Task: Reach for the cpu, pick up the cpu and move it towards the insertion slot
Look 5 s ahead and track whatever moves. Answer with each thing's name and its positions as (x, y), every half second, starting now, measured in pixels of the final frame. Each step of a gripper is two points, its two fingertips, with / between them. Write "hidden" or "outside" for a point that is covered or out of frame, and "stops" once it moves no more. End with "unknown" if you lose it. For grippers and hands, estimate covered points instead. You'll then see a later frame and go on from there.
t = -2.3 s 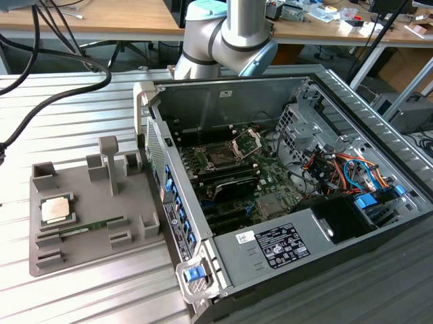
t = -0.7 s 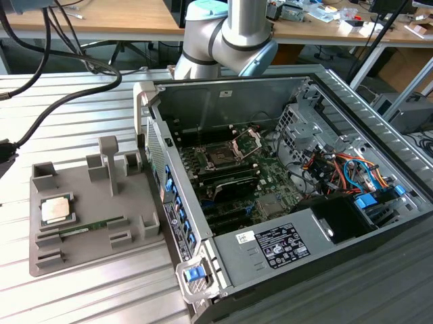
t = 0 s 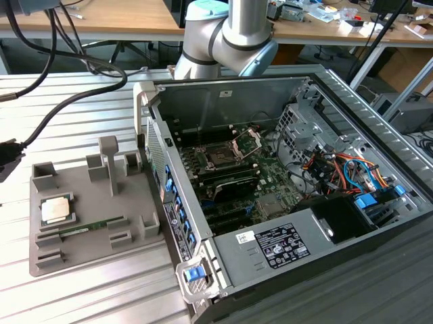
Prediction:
gripper: outside outside (4, 194)/(3, 194) (7, 195)/(7, 195) (11, 195)/(11, 195) (15, 194)/(15, 194) (20, 194)/(19, 194) (24, 194)/(24, 194) (27, 194)/(27, 194) (30, 194)/(30, 194) (32, 194)/(32, 194)

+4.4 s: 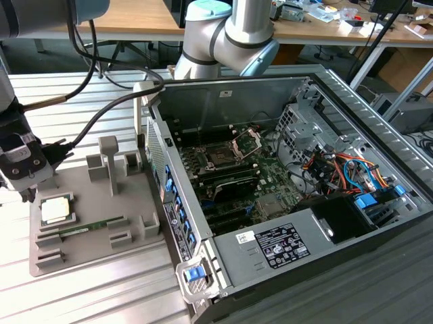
gripper: (30, 194)/(30, 194) (32, 194)/(32, 194) (34, 194)/(34, 194) (36, 194)/(36, 194) (39, 194)/(39, 194) (42, 194)/(42, 194) (42, 195)/(42, 195) (42, 195)/(42, 195) (44, 196)/(44, 196) stops

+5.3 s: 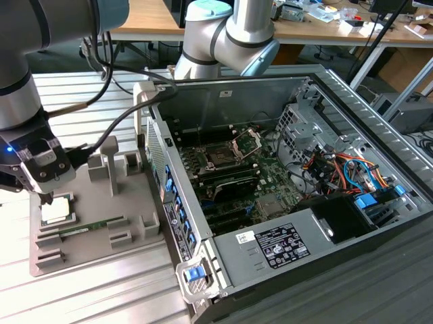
gripper: (47, 196)/(47, 196) (48, 197)/(48, 197) (49, 197)/(49, 197) (51, 198)/(51, 198) (53, 198)/(52, 198) (54, 198)/(54, 198) (56, 198)/(56, 198) (58, 199)/(57, 199) (59, 199)/(59, 199) stops

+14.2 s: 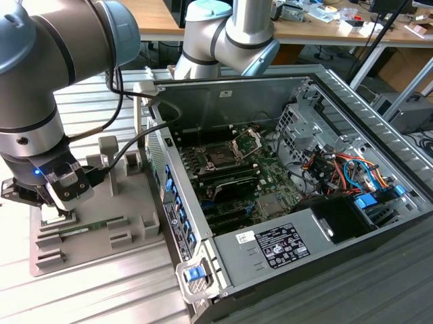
gripper: (63, 208)/(63, 208) (62, 208)/(61, 208) (59, 207)/(59, 207) (55, 208)/(55, 208) (55, 209)/(54, 209) (55, 209)/(54, 209) (55, 209)/(54, 209) (59, 208)/(50, 210) (68, 205)/(40, 211) (70, 202)/(38, 209) (69, 201)/(38, 208)

